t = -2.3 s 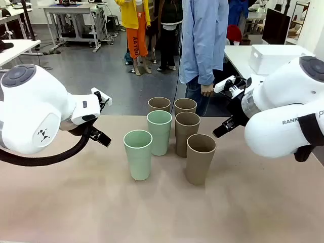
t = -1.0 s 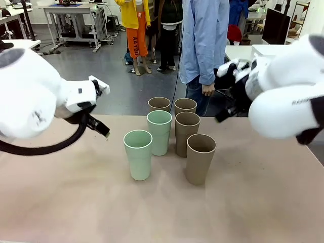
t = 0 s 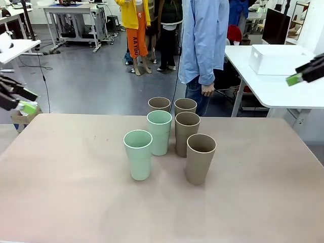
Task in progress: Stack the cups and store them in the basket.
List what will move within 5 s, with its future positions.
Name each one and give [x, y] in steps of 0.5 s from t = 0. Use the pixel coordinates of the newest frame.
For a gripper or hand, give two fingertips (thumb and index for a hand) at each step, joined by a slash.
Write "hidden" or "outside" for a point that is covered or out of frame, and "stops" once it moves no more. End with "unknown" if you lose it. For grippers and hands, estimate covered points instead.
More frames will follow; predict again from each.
hand on the left: [213, 94]/[210, 96] [212, 94]/[209, 96] [212, 94]/[208, 95] [212, 94]/[208, 95] [197, 91]/[193, 93] [178, 89]/[174, 91] [156, 96]/[152, 98] [139, 101]/[136, 103] [136, 103]/[133, 105] [135, 105]/[132, 107] [136, 105]/[132, 108]
hand on the right: outside outside outside outside outside outside [197, 89]/[199, 90] [192, 95]/[194, 97] [192, 98]/[194, 100] [193, 99]/[195, 101] [194, 100]/[196, 102]
robot's left gripper: [34, 112]/[37, 99] [16, 117]/[22, 102] [11, 122]/[17, 105] stops
robot's right gripper: [297, 74]/[288, 83] [311, 96]/[311, 107] [320, 106]/[321, 118] [321, 108]/[321, 120] stops

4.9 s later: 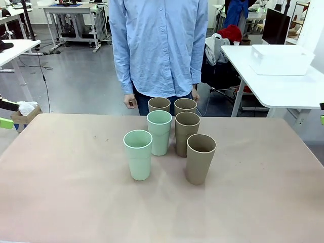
hand on the left: [135, 106]/[132, 108] [139, 104]/[135, 106] [141, 102]/[137, 104] stops
robot's left gripper: [12, 124]/[18, 107] [13, 124]/[20, 107] [49, 122]/[61, 105] [78, 146]/[92, 127] [87, 155]/[101, 137] [91, 157]/[105, 140] [106, 159]/[120, 141] [111, 164]/[125, 147] [113, 162]/[128, 146] [117, 161]/[131, 144] [125, 160]/[138, 143]
robot's right gripper: [321, 109]/[321, 120] [319, 108]/[320, 120] [273, 108]/[283, 122] [237, 133]/[247, 148] [227, 138]/[234, 151] [221, 142]/[229, 154] [207, 151]/[215, 165] [204, 152]/[213, 167] [204, 150]/[212, 165] [202, 151]/[212, 166] [199, 153]/[209, 168]

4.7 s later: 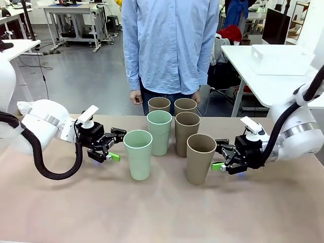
green cup: [139, 154] [139, 154] [139, 154] [139, 154] [140, 154] [141, 153] [141, 150] [140, 150] [134, 147] [104, 128] [82, 123]
brown cup: [199, 158] [199, 158] [198, 159] [197, 159] [196, 160] [196, 160] [195, 160] [195, 159] [202, 153] [232, 136] [258, 128]
robot's left gripper: [120, 159]/[134, 143] [127, 162]/[140, 146] [131, 166]/[145, 149] [135, 167]/[149, 151] [139, 168]/[153, 152] [141, 167]/[154, 152] [147, 161]/[154, 153] [141, 163]/[153, 149] [140, 161]/[152, 147] [112, 137]/[124, 121] [79, 134]/[92, 116]
robot's right gripper: [201, 151]/[211, 167] [199, 154]/[208, 170] [196, 154]/[206, 170] [190, 154]/[199, 170] [185, 157]/[193, 174] [184, 158]/[192, 173] [182, 162]/[186, 170] [183, 158]/[190, 172] [186, 151]/[194, 166] [214, 128]/[222, 143] [248, 125]/[257, 140]

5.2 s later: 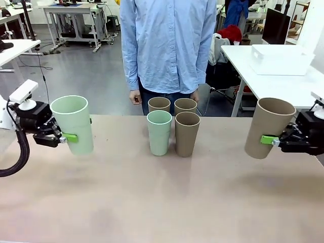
brown cup: [186, 134] [186, 134] [186, 134] [186, 134] [186, 134] [186, 134] [186, 134] [186, 134] [186, 134] [186, 134] [190, 127]
brown cup: [159, 117] [159, 117] [159, 117] [159, 117] [159, 117] [154, 107] [118, 59] [69, 50] [67, 91] [71, 113] [71, 113]
brown cup: [185, 118] [185, 118] [185, 118] [185, 118] [185, 118] [190, 108] [228, 60] [281, 56] [279, 95] [273, 113] [273, 113]
hand on the left: [140, 102]/[137, 104] [140, 103]/[137, 105] [140, 103]/[137, 106] [140, 104]/[136, 108] [154, 90]/[143, 94] [159, 86]/[150, 89] [118, 38]/[101, 35] [89, 39]/[47, 26] [87, 70]/[41, 68] [122, 95]/[91, 102] [168, 101]/[159, 111]
hand on the right: [191, 100]/[194, 102] [192, 100]/[195, 103] [193, 101]/[197, 105] [195, 103]/[198, 107] [190, 87]/[197, 91] [185, 87]/[195, 91] [221, 38]/[244, 37] [260, 42]/[308, 32] [260, 75]/[310, 71] [223, 99]/[256, 105] [185, 104]/[190, 117]

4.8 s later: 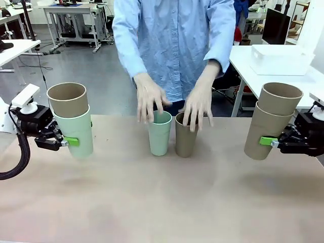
green cup: [159, 133] [156, 120] [65, 29] [60, 61] [67, 95] stops
brown cup: [186, 134] [195, 117] [286, 36] [290, 63] [280, 97] stops
hand on the left: [170, 104]/[161, 113] [165, 97]/[156, 109] [88, 10]/[43, 5] [82, 42]/[34, 35] [88, 82]/[39, 79] [80, 51]/[61, 48] [101, 87]/[97, 87] [117, 97]/[114, 99] [127, 105]/[125, 108] [127, 104]/[125, 107] [137, 103]/[136, 106]
hand on the right: [180, 111]/[185, 125] [192, 93]/[197, 105] [263, 26]/[310, 15] [269, 47]/[321, 39] [261, 79]/[312, 81] [268, 65]/[279, 71] [218, 103]/[221, 105] [204, 102]/[207, 103] [193, 98]/[195, 100] [192, 102]/[195, 104] [193, 99]/[196, 101]

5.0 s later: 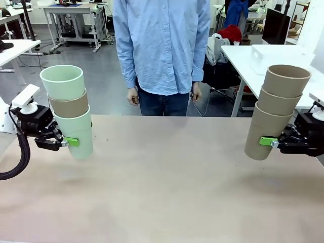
white basket: [281, 60] [281, 60] [281, 60] [281, 60] [281, 60] [281, 60] [274, 53] [261, 41] [250, 40] [241, 45] [234, 50]
hand on the left: [137, 103]/[136, 106] [142, 107]/[139, 109] [172, 101]/[169, 103] [203, 96]/[199, 98] [261, 67]/[259, 73] [302, 47]/[304, 54] [304, 44]/[308, 51] [281, 34]/[284, 41] [254, 31]/[257, 37] [231, 34]/[235, 41] [213, 36]/[217, 45]
hand on the right: [193, 99]/[196, 101] [194, 89]/[195, 91] outside outside outside [256, 48]/[255, 53] [253, 38]/[250, 42] [247, 24]/[246, 29] [246, 21]/[245, 28] [250, 25]/[247, 32] [253, 28]/[248, 36]

